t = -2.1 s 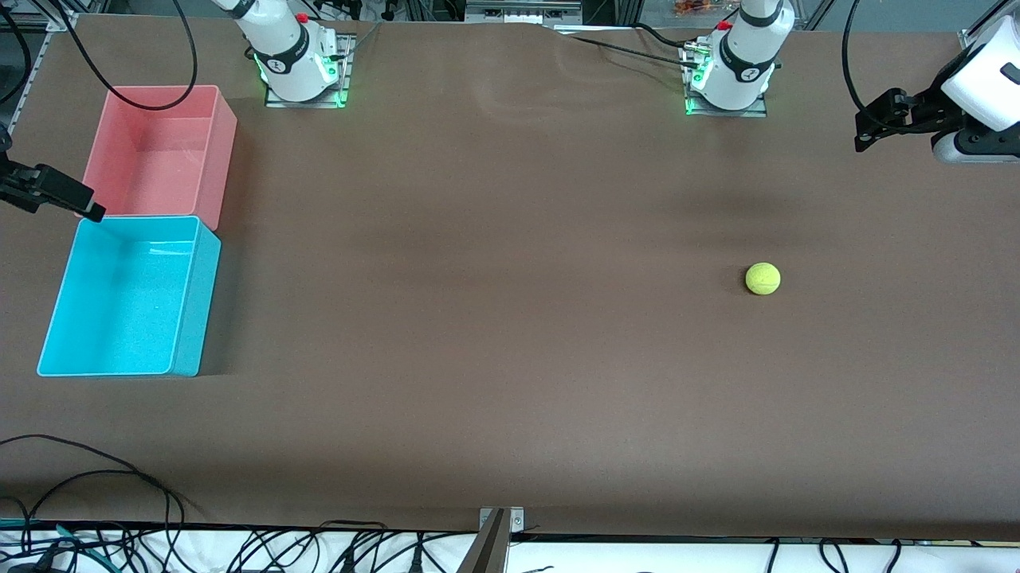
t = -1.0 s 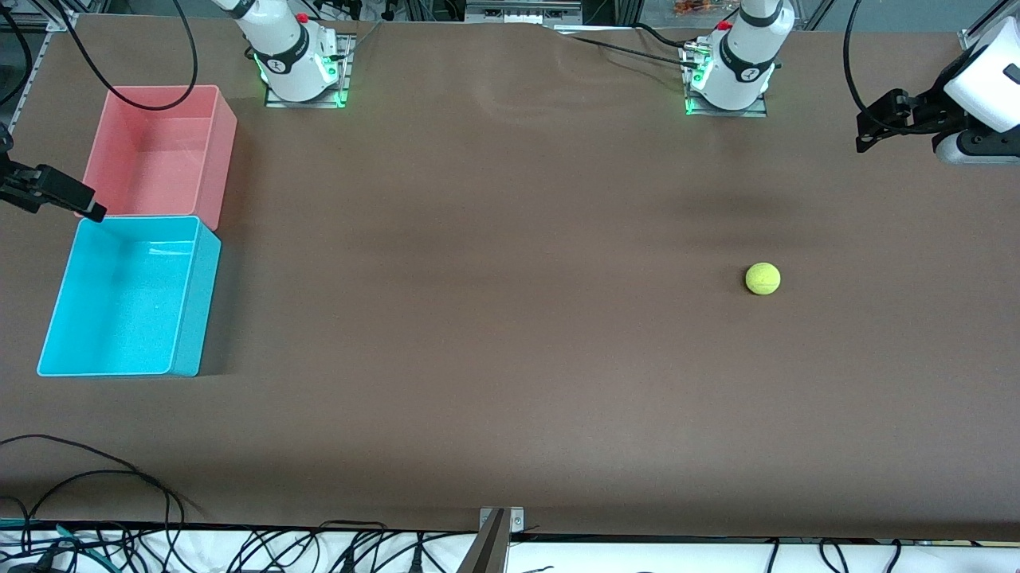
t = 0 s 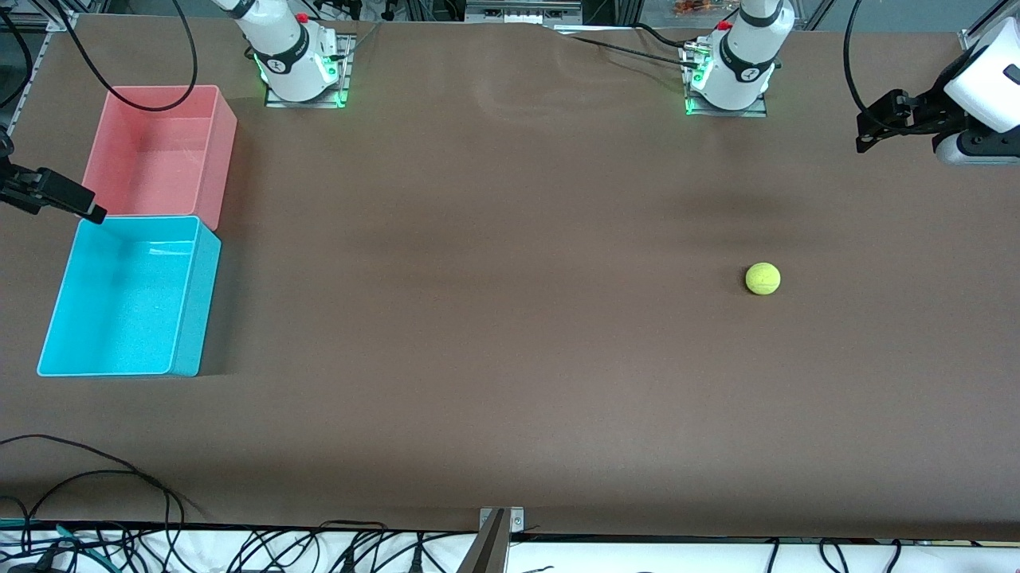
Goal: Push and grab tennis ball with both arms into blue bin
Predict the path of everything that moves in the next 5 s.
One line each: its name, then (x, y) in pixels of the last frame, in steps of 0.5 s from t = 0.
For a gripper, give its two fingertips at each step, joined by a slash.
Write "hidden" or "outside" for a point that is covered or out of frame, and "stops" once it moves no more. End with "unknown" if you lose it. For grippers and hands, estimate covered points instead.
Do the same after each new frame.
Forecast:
robot's left gripper: (861, 144)/(931, 145) (865, 156)/(934, 155) (850, 162)/(915, 161) (851, 159)/(917, 158) (843, 175)/(906, 175) (833, 182)/(894, 182) (815, 194)/(873, 194) (790, 222)/(843, 222) (771, 236)/(820, 237) (771, 247)/(818, 253) (781, 243)/(803, 257)
robot's right gripper: (42, 209)/(100, 217) (43, 208)/(102, 216) (46, 207)/(104, 216) (65, 215)/(123, 223) stops

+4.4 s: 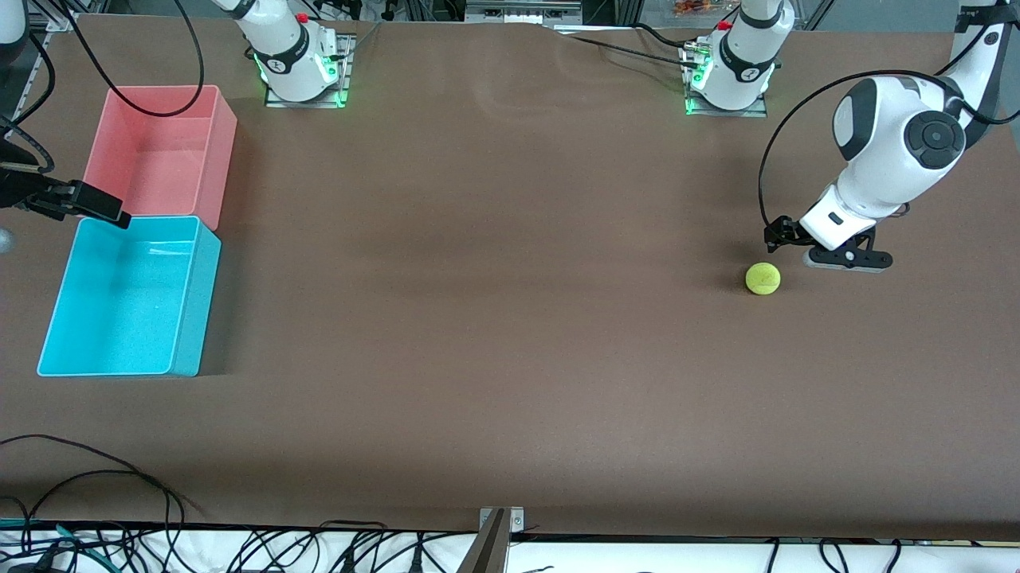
robot's left gripper: (772, 247)/(819, 251) (779, 244)/(804, 257) (800, 250)/(801, 251) (801, 250)/(801, 250) (798, 259)/(798, 259) (797, 273)/(797, 273) (800, 280)/(800, 281) (800, 291)/(800, 292) (797, 293)/(797, 293) stops

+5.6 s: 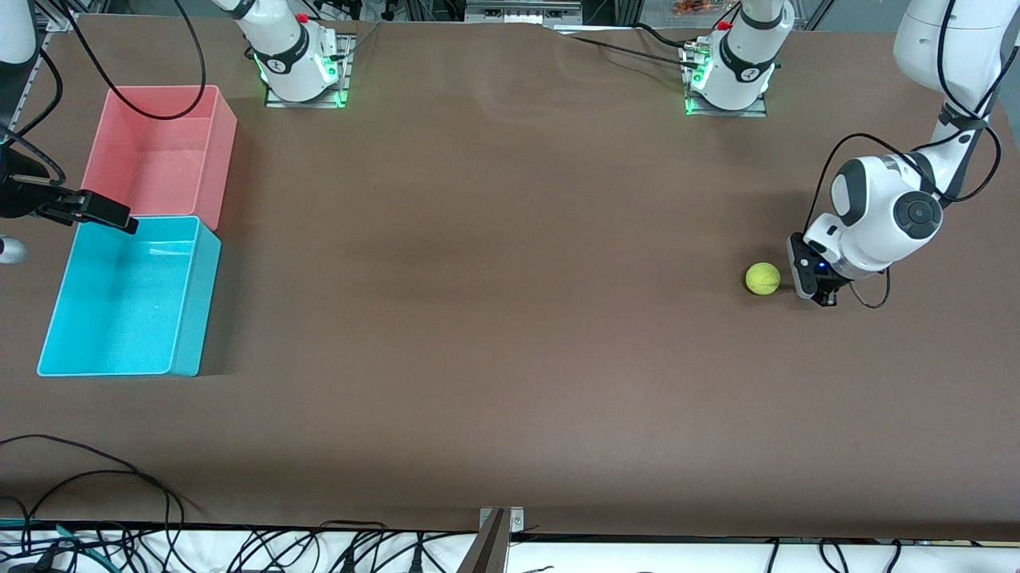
yellow tennis ball: (763, 279) (691, 274) (573, 259) (467, 240) (374, 220) (302, 201) (254, 186) (244, 176) stops
robot's left gripper: (802, 289)/(802, 290) (719, 291)/(719, 291) (737, 291)/(737, 292) (767, 267)/(779, 289) (784, 250)/(812, 289) (814, 229)/(851, 268) (823, 209)/(869, 246) (837, 192)/(890, 227) (838, 168)/(899, 198) (843, 127)/(910, 150) (847, 108)/(916, 122)
robot's right gripper: (75, 220)/(132, 227) (76, 220)/(133, 227) (80, 223)/(137, 230) (99, 228)/(155, 228) (109, 238)/(164, 218) (127, 249)/(171, 211) (144, 255)/(181, 212) (173, 241)/(204, 199) (194, 234)/(219, 193) (221, 213)/(242, 174) (234, 199)/(251, 161)

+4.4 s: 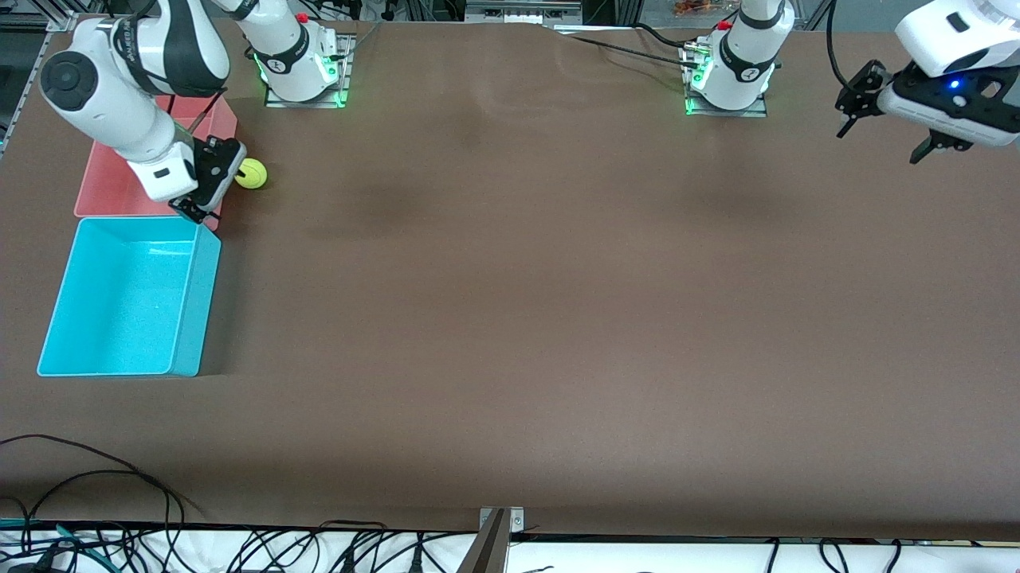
robot's left gripper: (843, 133)/(910, 157) (847, 110)/(916, 125) (842, 121)/(910, 133) (833, 140)/(900, 150) (833, 139)/(900, 149) (831, 138)/(897, 149) (835, 137)/(903, 151) (836, 136)/(904, 152) (829, 135)/(897, 151) stops
robot's right gripper: (217, 217)/(239, 177) (233, 199)/(249, 160) (227, 202)/(243, 167) (223, 211)/(237, 177) (226, 201)/(237, 166) (227, 193)/(237, 156) (233, 192)/(242, 157) (238, 193)/(248, 158) (245, 196)/(254, 162) (251, 194)/(258, 170) (246, 199)/(253, 174)

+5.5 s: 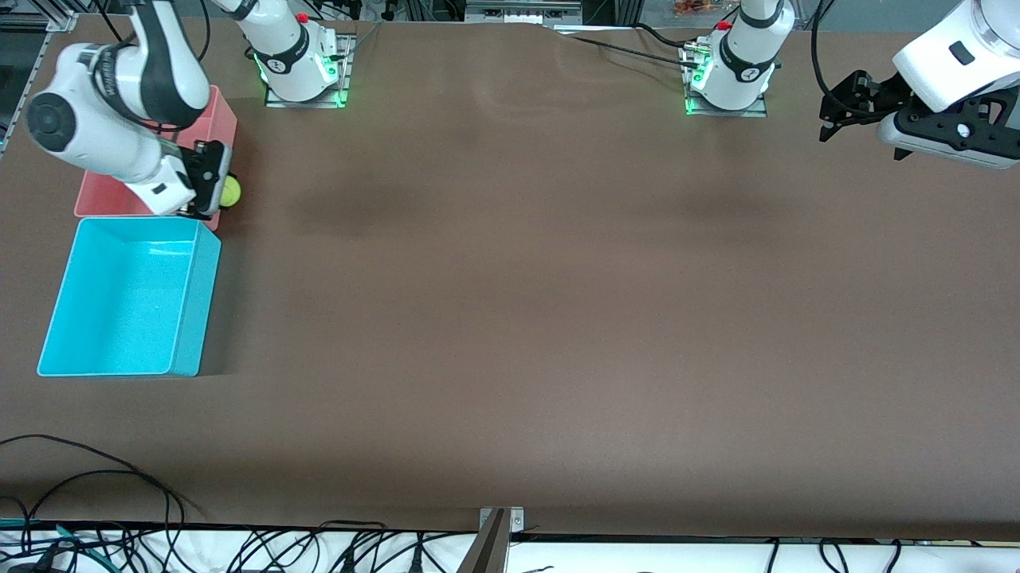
yellow tennis ball: (225, 191) (178, 209) (131, 227) (103, 243) (112, 254) (121, 265) (132, 274) stops
robot's left gripper: (825, 134)/(894, 151) (823, 133)/(891, 151) (816, 132)/(884, 150) (815, 131)/(883, 150) (813, 131)/(882, 149) (811, 127)/(880, 146) (811, 127)/(880, 146) (805, 125)/(874, 145) stops
robot's right gripper: (223, 208)/(231, 179) (159, 224)/(171, 195) (109, 243)/(127, 217) (100, 260)/(119, 235) (114, 276)/(133, 252) (123, 286)/(142, 264) (119, 290)/(144, 260) (106, 299)/(135, 265) (91, 309)/(121, 273) (77, 323)/(112, 285) (87, 331)/(126, 293)

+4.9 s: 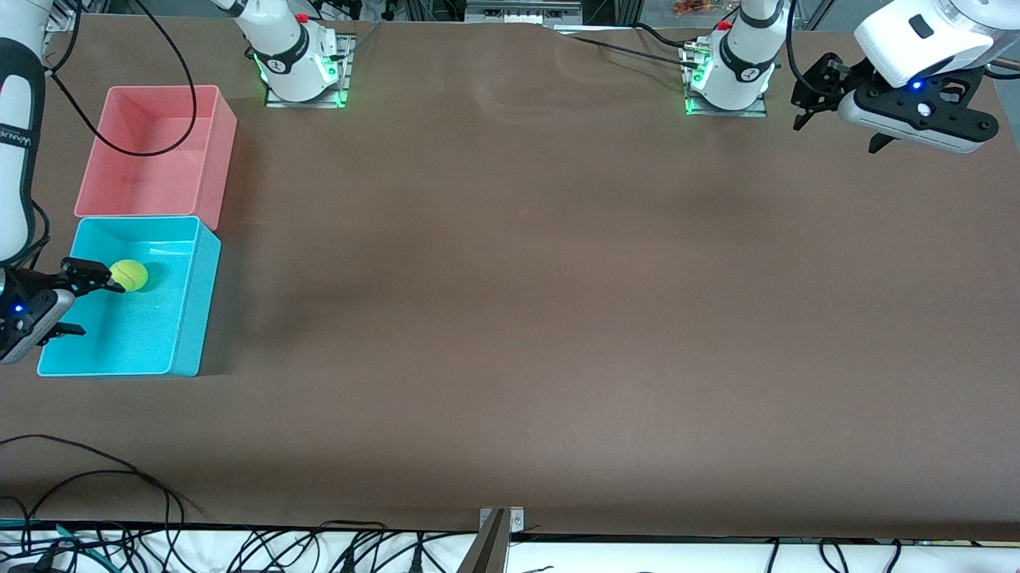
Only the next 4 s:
robot's right gripper: (86, 329)/(122, 291) (79, 314)/(125, 282) (83, 281)/(138, 265) (85, 247)/(145, 241) (66, 194)/(126, 192) (74, 175)/(131, 179) (91, 184)/(152, 187) stops

